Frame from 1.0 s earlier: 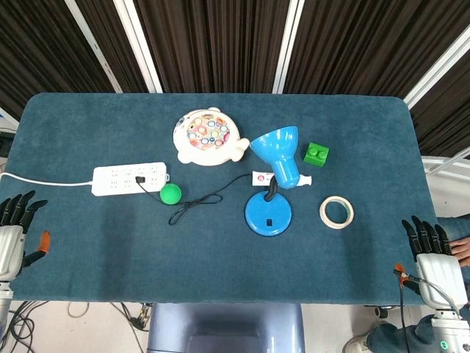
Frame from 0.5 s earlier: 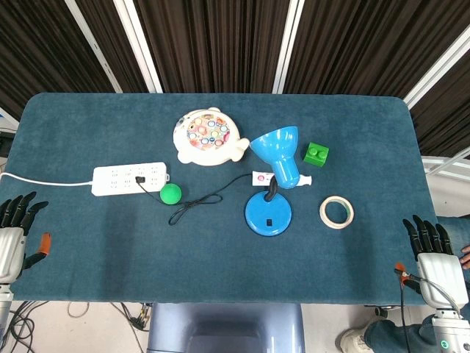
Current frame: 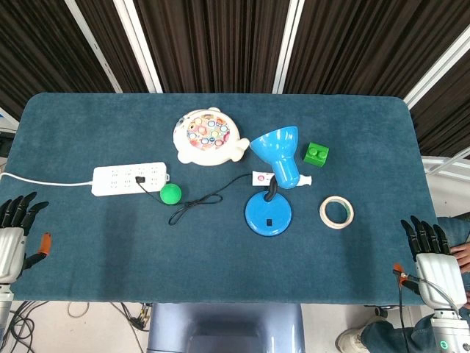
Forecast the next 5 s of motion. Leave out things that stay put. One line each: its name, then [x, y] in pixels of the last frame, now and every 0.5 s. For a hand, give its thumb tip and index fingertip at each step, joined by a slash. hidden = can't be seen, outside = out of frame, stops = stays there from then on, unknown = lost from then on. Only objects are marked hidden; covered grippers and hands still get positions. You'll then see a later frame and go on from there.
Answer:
right robot hand: [397, 264]/[402, 221] [379, 265]/[376, 224] [328, 255]/[315, 224] [291, 254]/[278, 226] [286, 248]/[272, 220] [286, 249]/[272, 221] [281, 250]/[269, 222] [281, 250]/[269, 222] [282, 254]/[269, 224] [287, 252]/[275, 221] [320, 248]/[310, 213]
human hand: [449, 249]/[452, 255] [462, 249]/[459, 259] [453, 251]/[451, 260] [454, 249]/[452, 259] [463, 249]/[460, 259] [452, 249]/[450, 260] [460, 249]/[458, 259] [457, 249]/[454, 260] [456, 249]/[453, 259] [459, 249]/[457, 259] [455, 250]/[453, 260]

